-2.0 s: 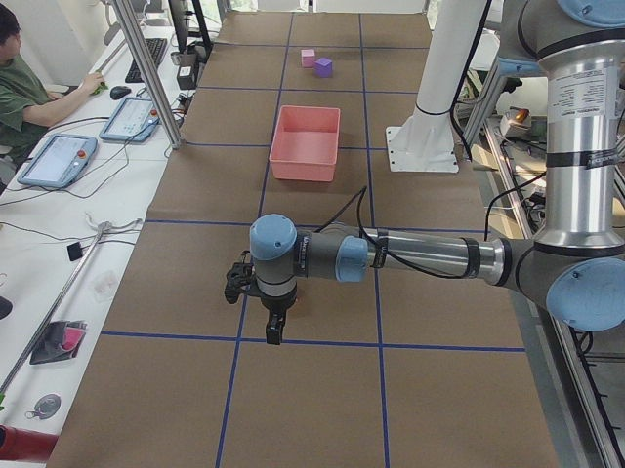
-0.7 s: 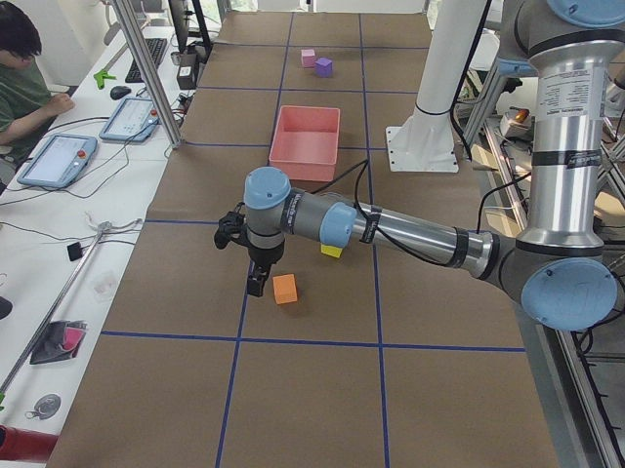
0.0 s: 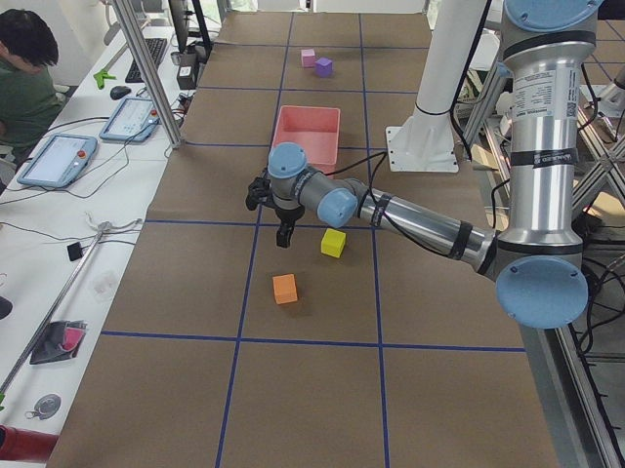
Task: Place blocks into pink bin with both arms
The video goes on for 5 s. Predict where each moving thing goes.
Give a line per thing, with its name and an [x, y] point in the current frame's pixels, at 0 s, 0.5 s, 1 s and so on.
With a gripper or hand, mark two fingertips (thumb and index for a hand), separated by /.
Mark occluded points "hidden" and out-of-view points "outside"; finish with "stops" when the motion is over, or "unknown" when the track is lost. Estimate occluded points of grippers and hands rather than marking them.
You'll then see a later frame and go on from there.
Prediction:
yellow block: [333, 243] [333, 243] [333, 243] [333, 243] [333, 242] [330, 226] [321, 190] [312, 155] [308, 130] [312, 117] [315, 118]
robot's left gripper: [288, 245]/[297, 219] [308, 247]/[317, 224] [317, 246]/[326, 224] [323, 247]/[332, 226] [327, 253]/[337, 233] [334, 235]/[339, 222] [320, 194]/[323, 181] [309, 156]/[310, 144] [307, 133]/[307, 122] [313, 118]/[312, 108] [317, 118]/[316, 109]
robot's right gripper: [308, 8]/[308, 1] [307, 9]/[308, 2] [307, 9]/[307, 2] [307, 9]/[308, 2] [307, 10]/[308, 3] [306, 12]/[306, 6] [304, 26]/[301, 20] [310, 46]/[302, 40] [317, 56]/[306, 50] [319, 61]/[309, 55] [325, 65]/[315, 59]

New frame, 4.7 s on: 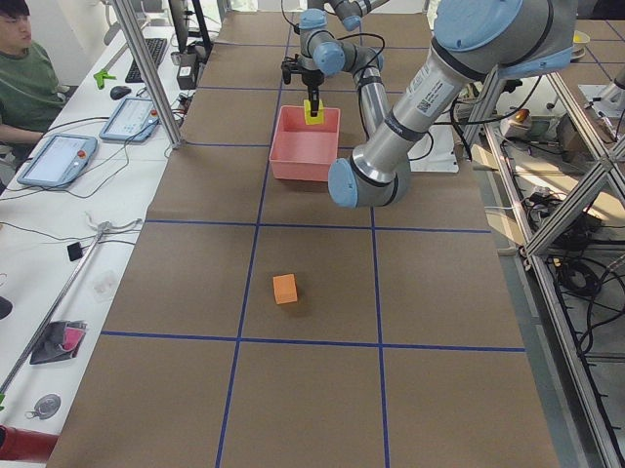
yellow block: [313, 112] [317, 121] [320, 130] [323, 136] [326, 136] hidden hidden hidden hidden [327, 136] [327, 136]
purple block: hidden hidden hidden hidden hidden hidden [300, 74] [304, 90] [309, 109] [315, 129] [318, 139]
robot's left gripper: [314, 117]/[313, 108] [318, 119]/[317, 110] [320, 120]/[319, 112] [321, 121]/[320, 105] [313, 112]/[314, 96] [292, 141]/[301, 127] [272, 193]/[282, 174] [264, 250]/[271, 228] [262, 286]/[264, 260] [264, 292]/[266, 266] [270, 294]/[271, 268]
robot's right gripper: [321, 63]/[311, 57] [327, 66]/[317, 60] [330, 67]/[320, 62] [327, 68]/[321, 64] [321, 60]/[314, 56] [305, 51]/[302, 49] [300, 68]/[299, 66] [308, 90]/[307, 85] [316, 114]/[314, 107] [316, 128]/[316, 121] [318, 127]/[317, 116]

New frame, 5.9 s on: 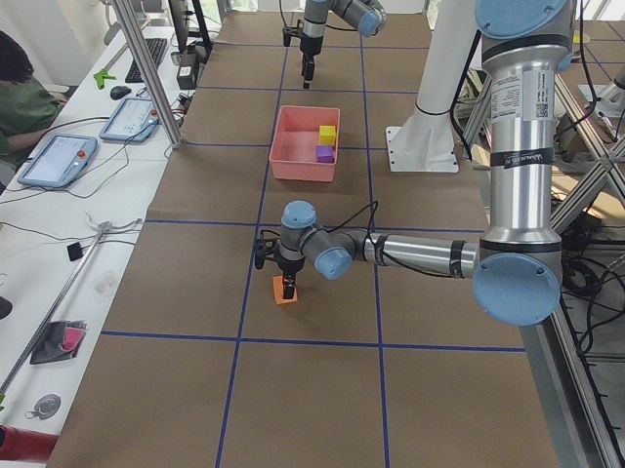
orange block: [285, 289] [284, 285] [282, 277] [275, 232] [269, 188] [267, 159] [270, 154] [271, 154] [273, 155] [275, 153] [284, 142]
hand on the left: outside outside [27, 132]/[35, 142] outside outside outside outside [28, 75]/[37, 69] [36, 55]/[36, 43] [14, 51]/[17, 36] [13, 51]/[17, 37]
hand on the right: outside outside outside outside outside [49, 80]/[45, 80] [38, 60]/[31, 51] [30, 47]/[19, 39] [38, 40]/[33, 30] [36, 45]/[32, 38] [31, 41]/[26, 34]
robot's left gripper: [286, 298]/[286, 273] [285, 296]/[286, 273] [281, 287]/[282, 271] [272, 232]/[271, 217] [267, 178]/[264, 165] [272, 163]/[268, 150] [274, 160]/[269, 148] [274, 160]/[270, 147] stops
robot's right gripper: [306, 90]/[304, 78] [288, 54]/[284, 43] [289, 30]/[283, 20] [295, 28]/[288, 19] [297, 45]/[293, 37] [305, 59]/[301, 50] [307, 58]/[304, 50] [308, 56]/[305, 48] [310, 57]/[307, 48] [313, 63]/[309, 54] [311, 62]/[308, 56]

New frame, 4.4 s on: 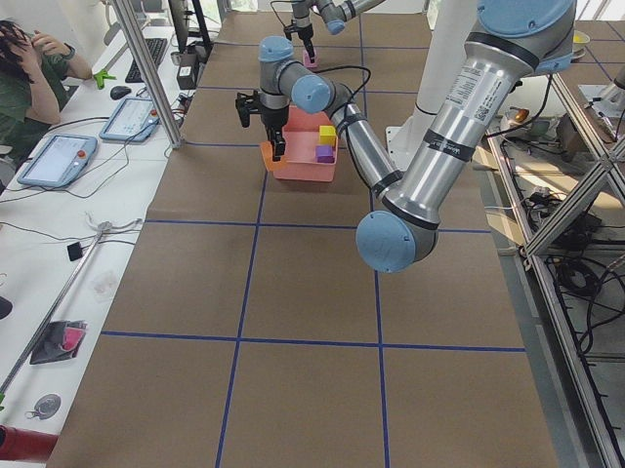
orange block: [273, 155] [283, 143] [293, 131] [298, 137] [301, 143] [303, 142] [304, 142] [305, 141] [305, 141] hidden hidden
pink block: [310, 59] hidden hidden hidden [291, 43] [299, 66] [307, 88] [310, 115] [310, 131] stops
hand on the right: [36, 46]/[32, 39] [32, 42]/[27, 34] [27, 38]/[21, 30] [28, 40]/[23, 31] [31, 42]/[26, 33] [32, 43]/[27, 35] [33, 44]/[28, 36] [34, 46]/[29, 38] [36, 47]/[32, 39] [41, 48]/[37, 38] [46, 49]/[41, 37]
robot's left gripper: [276, 161]/[272, 149] [277, 159]/[273, 147] [295, 138]/[290, 126] [304, 128]/[299, 118] [303, 127]/[297, 111] [291, 126]/[289, 109] [277, 148]/[279, 131] [273, 156]/[275, 138] [266, 163]/[269, 144] [245, 208]/[256, 187] [249, 251]/[265, 227]
robot's right gripper: [313, 63]/[309, 54] [311, 63]/[308, 57] [304, 50]/[301, 45] [294, 39]/[292, 35] [292, 42]/[292, 39] [300, 64]/[301, 61] [310, 93]/[310, 87] [310, 102]/[311, 95] [300, 91]/[304, 84] [294, 61]/[297, 52] [303, 26]/[301, 17]

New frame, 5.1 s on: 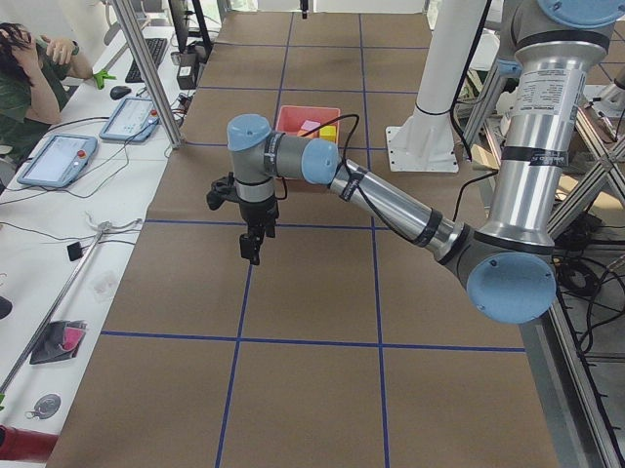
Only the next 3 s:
hand on the right: [47, 49]/[42, 37] [37, 42]/[31, 32] [28, 35]/[19, 27] stops
robot's left gripper: [254, 261]/[270, 237] [267, 289]/[279, 259] [284, 322]/[294, 290] [295, 341]/[304, 307] [290, 342]/[300, 308] stops
robot's right gripper: [304, 20]/[302, 12] [302, 7]/outside [304, 9]/[304, 1] [306, 8]/[306, 0] [312, 8]/[313, 0] stops

